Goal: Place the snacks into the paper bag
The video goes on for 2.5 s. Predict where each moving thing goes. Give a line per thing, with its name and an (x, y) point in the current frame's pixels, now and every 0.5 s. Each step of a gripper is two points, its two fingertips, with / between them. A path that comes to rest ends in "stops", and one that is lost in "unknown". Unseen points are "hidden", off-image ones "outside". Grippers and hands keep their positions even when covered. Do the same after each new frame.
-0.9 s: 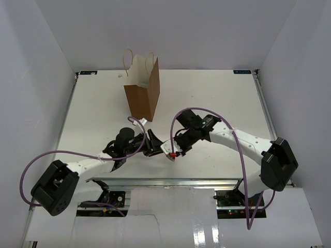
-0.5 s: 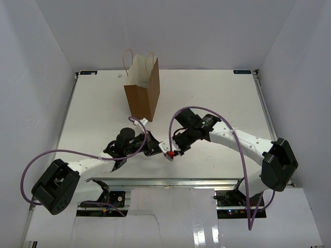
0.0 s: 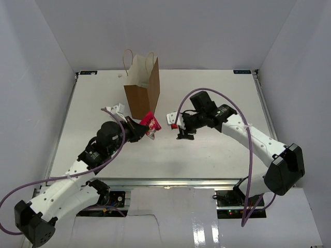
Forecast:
red snack packet: (151, 125) (131, 57) (138, 56) hidden hidden hidden
robot's left gripper: (149, 127)/(149, 127) (128, 60)/(128, 60) (134, 59)/(140, 58) (122, 66)/(140, 66) (113, 126)/(127, 126) (112, 129)/(127, 128)
robot's right gripper: (176, 139)/(174, 126) (190, 131)/(192, 118) (195, 130)/(198, 118) (205, 113)/(217, 101) (220, 105)/(237, 99) (224, 107)/(242, 102)

